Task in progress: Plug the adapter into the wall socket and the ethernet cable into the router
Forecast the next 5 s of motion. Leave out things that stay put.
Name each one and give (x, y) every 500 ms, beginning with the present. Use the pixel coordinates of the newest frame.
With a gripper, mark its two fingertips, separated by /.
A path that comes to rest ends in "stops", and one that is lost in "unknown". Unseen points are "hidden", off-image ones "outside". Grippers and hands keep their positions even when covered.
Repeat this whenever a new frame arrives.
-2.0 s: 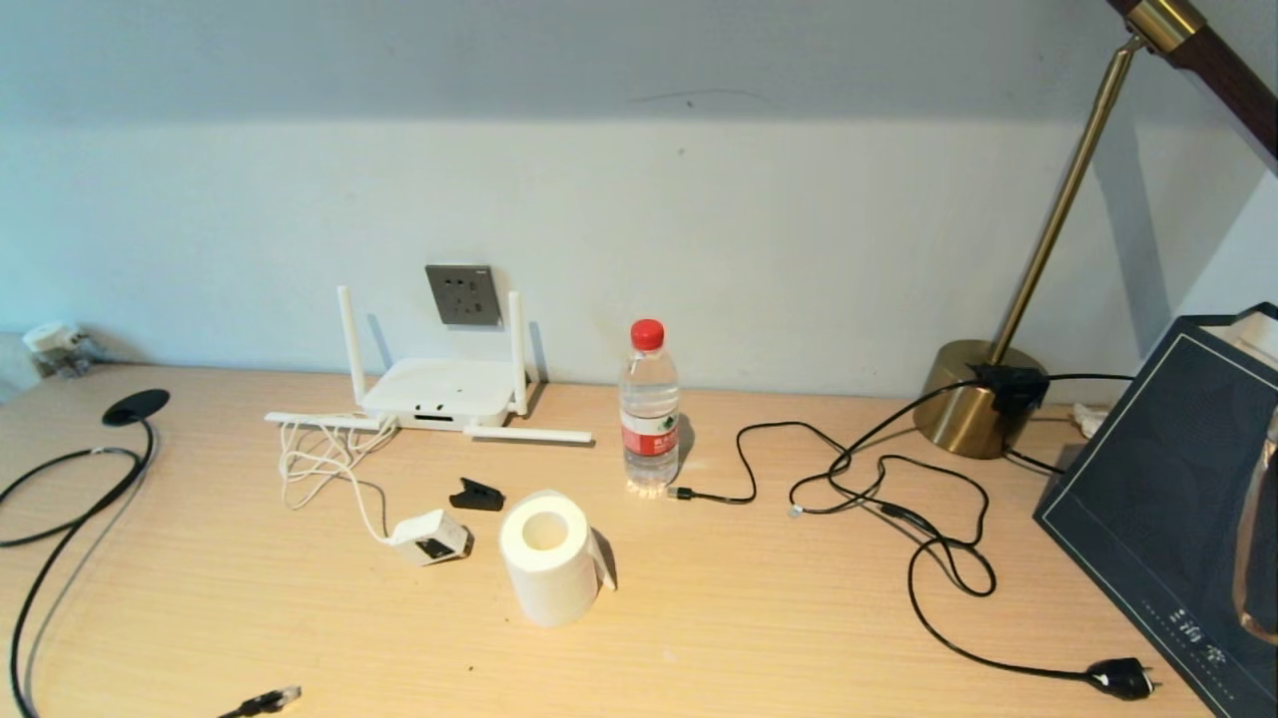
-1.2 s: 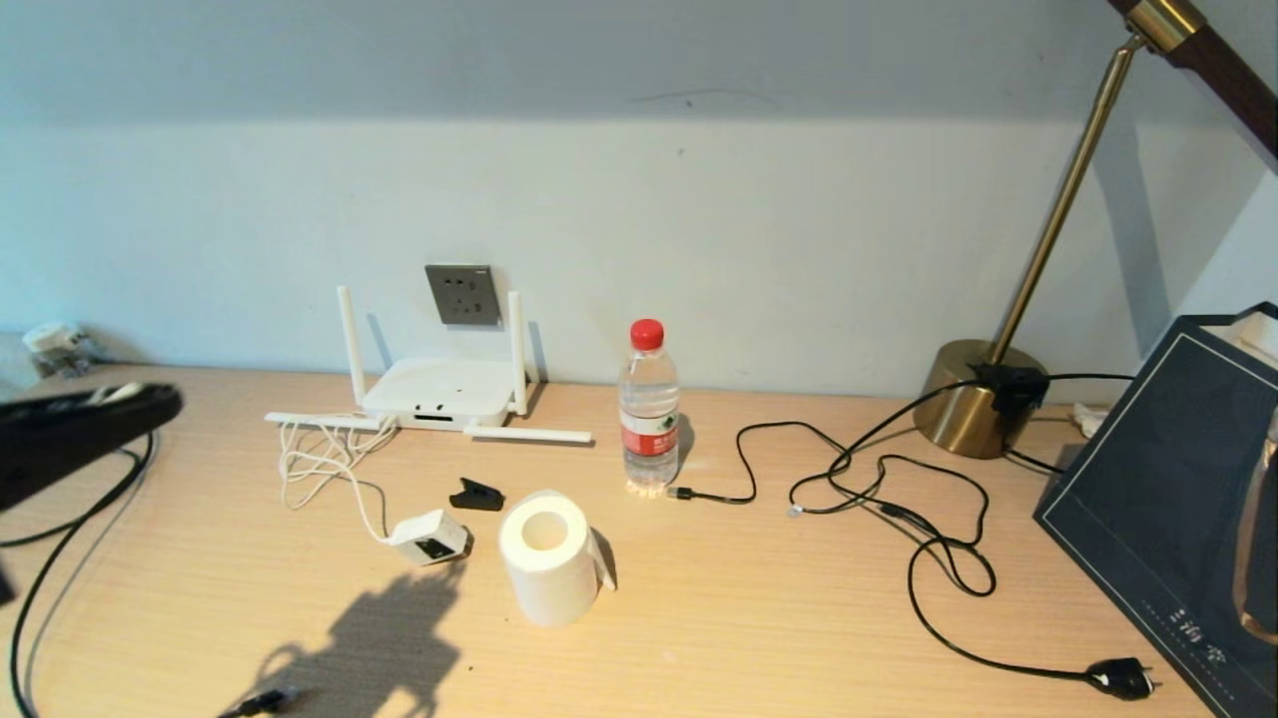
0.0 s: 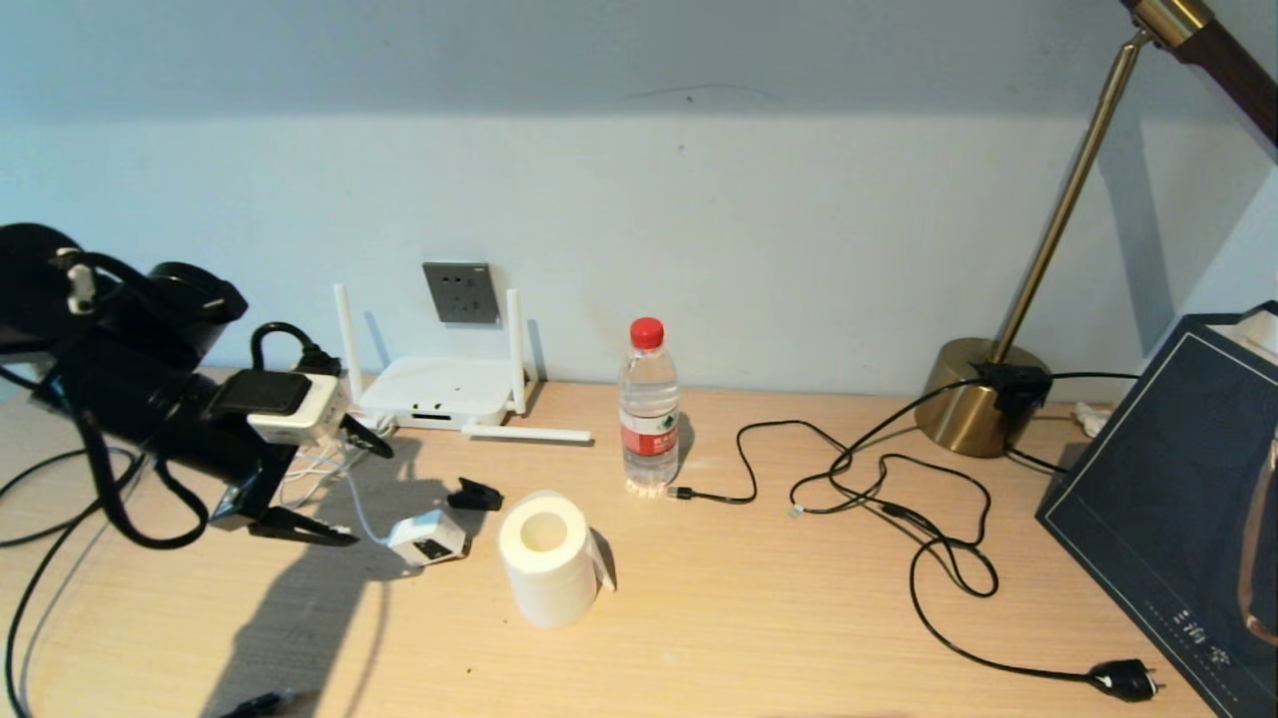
white power adapter: (429, 536) (429, 536) (429, 536) (429, 536) (429, 536) (430, 536) (436, 524) (437, 489) (398, 337) (395, 318) (403, 315)
robot's left gripper: (393, 455)/(363, 537) (430, 461)/(394, 545) (450, 473)/(421, 559) (448, 480)/(418, 566) (450, 487)/(429, 571) (448, 498)/(430, 570) (447, 517)/(442, 537) (452, 492)/(450, 512) (403, 325)/(415, 337) (380, 306)/(400, 306) (389, 278)/(410, 279)

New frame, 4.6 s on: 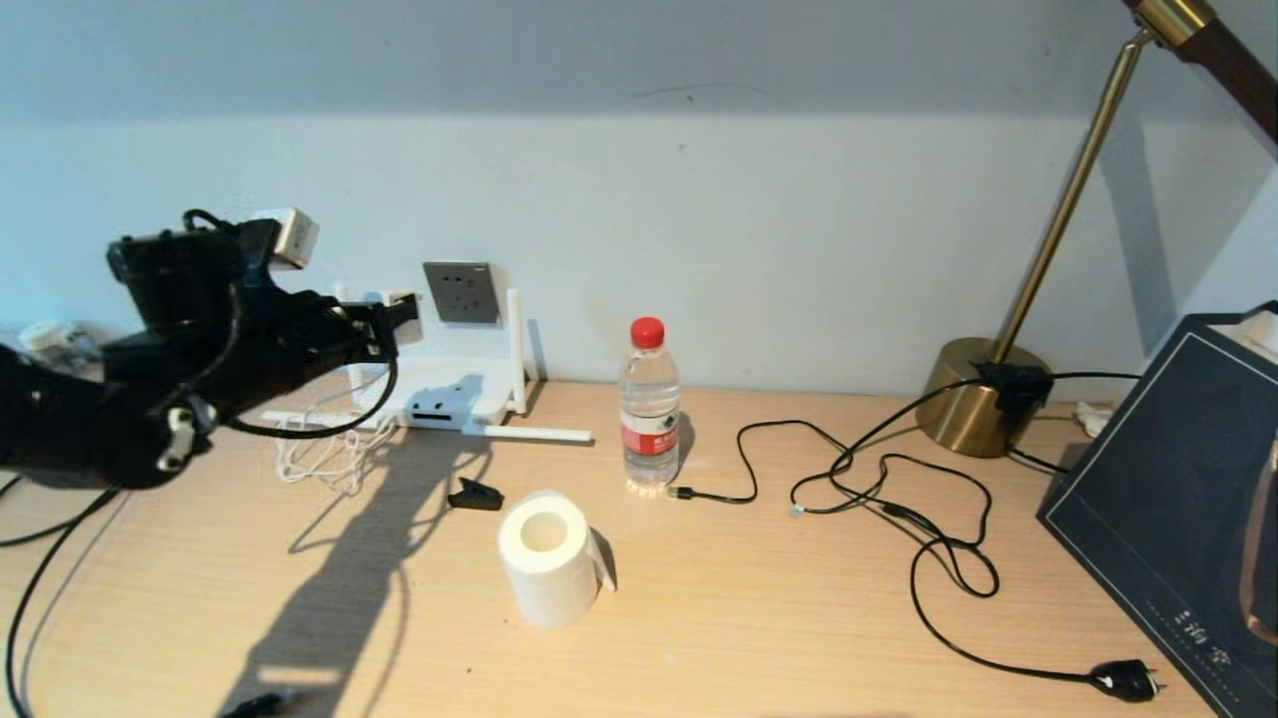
white power adapter: (395, 319) (405, 314) (415, 309) (434, 318) (437, 301) (443, 298) stops
robot's left gripper: (383, 308)/(404, 309) (393, 279)/(414, 280) (419, 301)/(439, 303) (437, 310)/(455, 311) (441, 296)/(459, 297) (438, 291)/(456, 292) (438, 291)/(455, 291) (440, 291)/(458, 292) (441, 294)/(460, 295) (442, 294)/(461, 295) (432, 289)/(469, 291)

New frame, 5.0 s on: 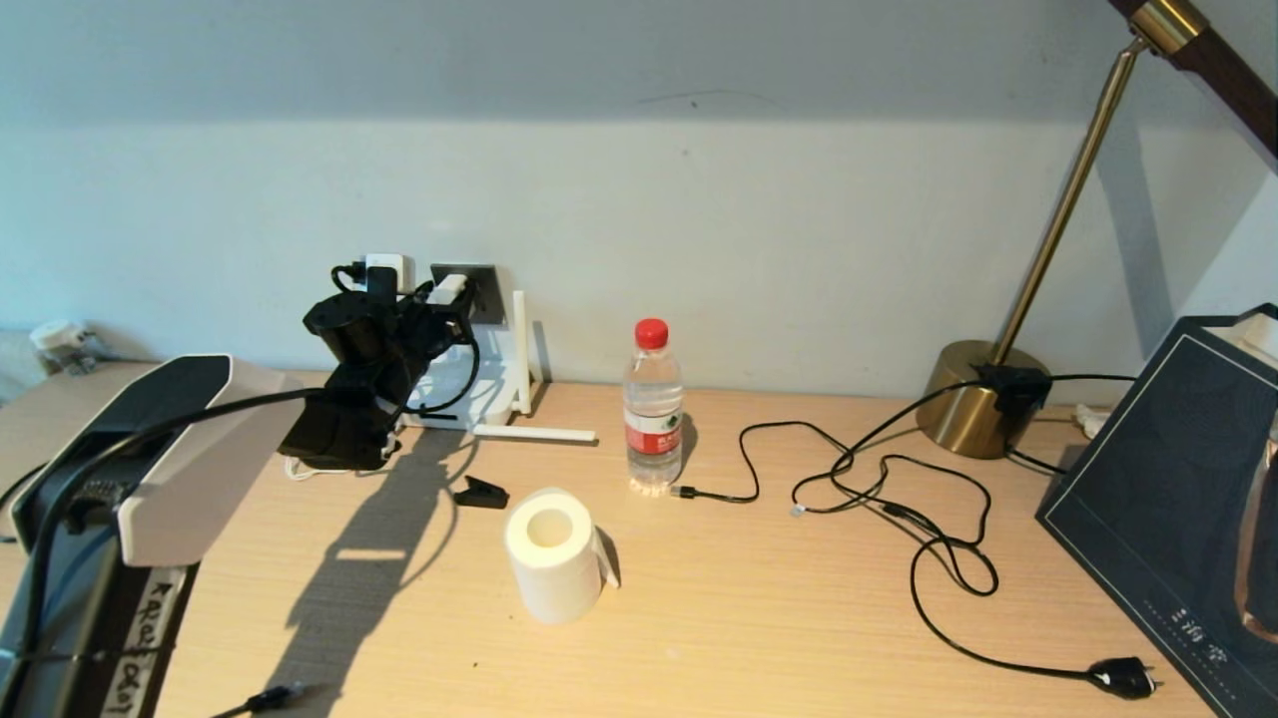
robot's left gripper: (432, 289)/(469, 291) (424, 301)/(478, 304) (410, 291)/(480, 295) (387, 273)/(471, 283) (347, 281)/(440, 297) (324, 316)/(423, 334) (284, 370)/(391, 391) (236, 412)/(350, 436) (185, 457)/(309, 482) (214, 415)/(318, 474) (269, 590)/outside

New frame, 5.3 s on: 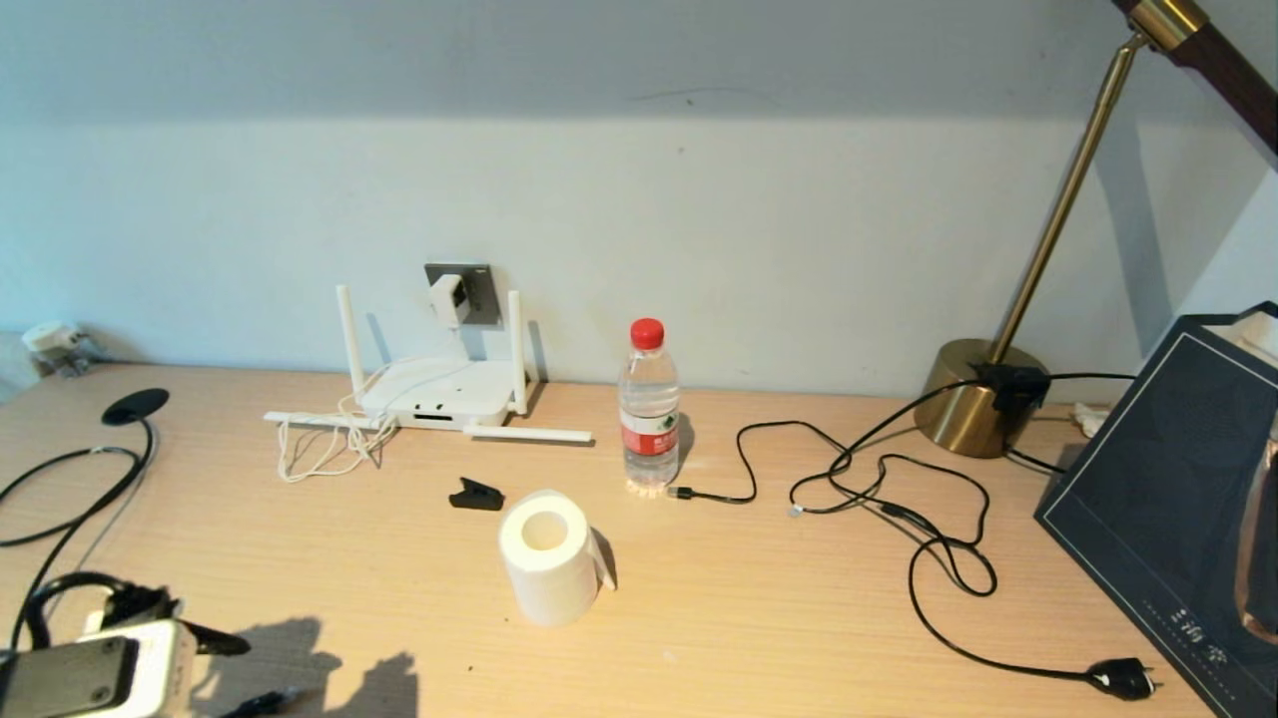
black ethernet cable plug: (270, 702) (270, 702) (270, 702) (270, 702) (273, 698) (285, 681) (300, 657) (351, 578) (410, 517) (458, 437) (515, 392)
robot's left gripper: (233, 644)/outside (251, 588)/outside (277, 597)/outside (292, 606)/outside (289, 633)/(249, 709) (268, 675)/(266, 678) (290, 657)/(288, 661) (329, 583)/(328, 587) (408, 525)/(409, 528) (428, 424)/(429, 427) (531, 391)/(532, 395)
robot's right gripper: outside outside outside outside outside outside outside outside outside outside (1041, 405)/(1041, 406)

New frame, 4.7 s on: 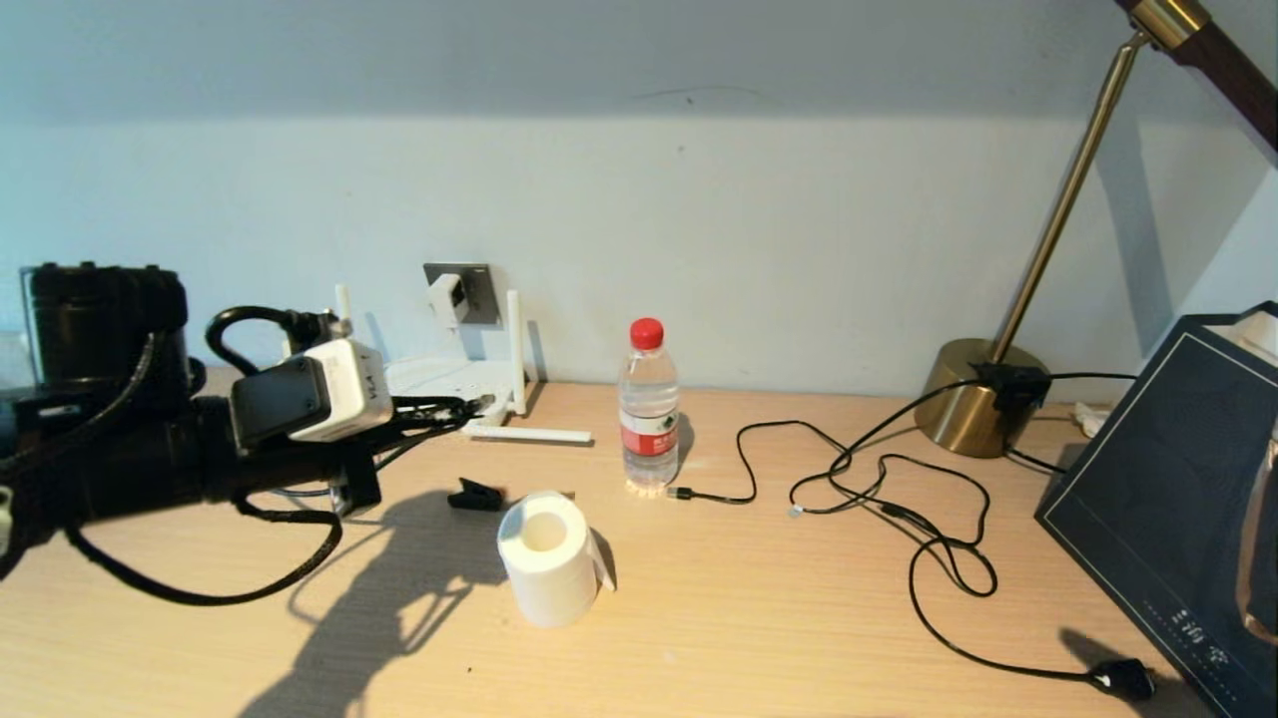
black ethernet cable plug: (473, 407) (535, 384) (590, 365) (599, 365) (606, 366) (610, 370) (614, 372) (613, 375) (614, 373) (615, 364) (656, 307)
robot's left gripper: (455, 409)/(456, 413) (553, 380)/(554, 384) (575, 361)/(576, 365) (599, 362)/(600, 366) (604, 355)/(604, 359) (606, 361)/(607, 365) (605, 367)/(606, 371) (608, 374)/(608, 378) (610, 379)/(612, 389) (593, 341)/(609, 429) (580, 218)/(618, 347)
robot's right gripper: outside (917, 376)/(918, 376) (697, 345)/(735, 353) (632, 359)/(697, 369) (601, 364)/(679, 374) (610, 359)/(658, 367) (633, 361)/(638, 362) (631, 364)/(637, 365) (626, 365)/(632, 366) (623, 348)/(628, 350) (670, 310)/(674, 316)

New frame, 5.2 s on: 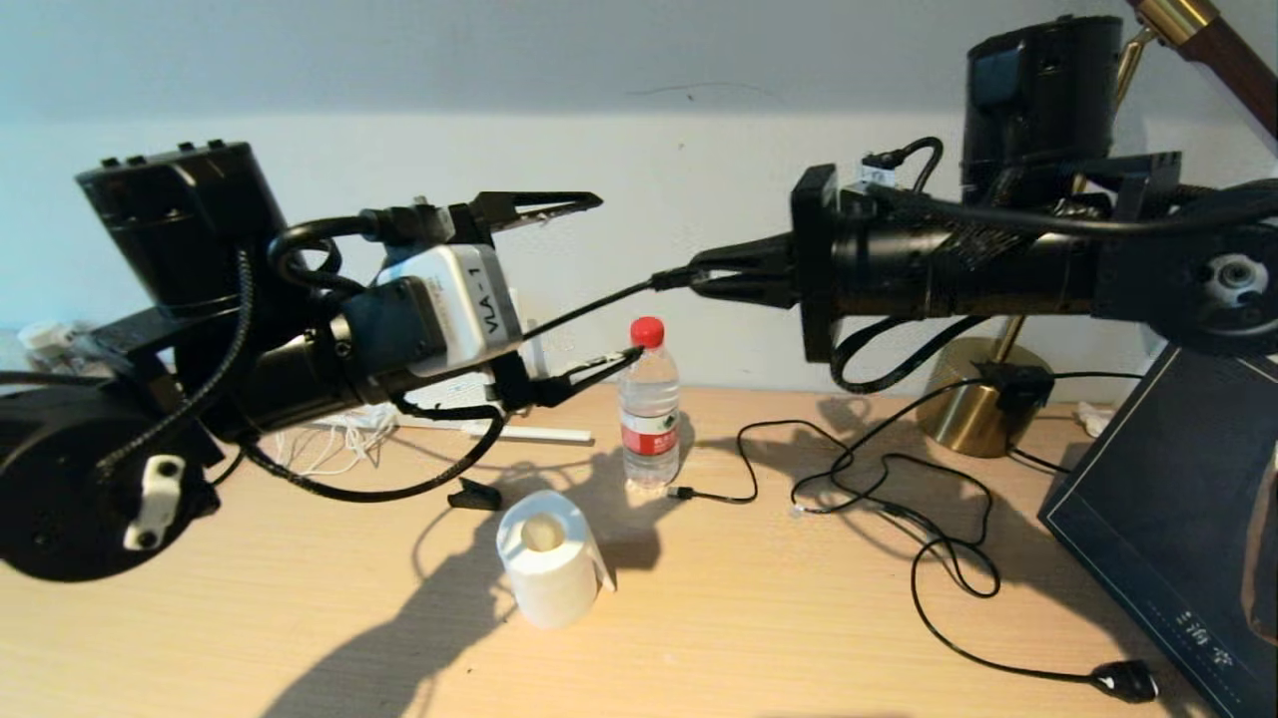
black ethernet cable plug: (681, 275) (697, 268) (712, 262) (726, 255) (722, 254) (717, 254) stops
robot's left gripper: (598, 208)/(637, 346) (634, 200)/(666, 348) (674, 175)/(700, 319) (679, 179)/(704, 321) (678, 166)/(705, 311) (681, 162)/(709, 310) (680, 158)/(708, 305) (688, 180)/(709, 291) (701, 238)/(702, 246) stops
robot's right gripper: (697, 264)/(699, 272) (715, 222)/(715, 233) (725, 230)/(726, 240) (750, 242)/(750, 251) (744, 237)/(744, 247) (739, 240)/(740, 249) (741, 236)/(741, 246) (733, 238)/(733, 248) (729, 237)/(729, 247) stops

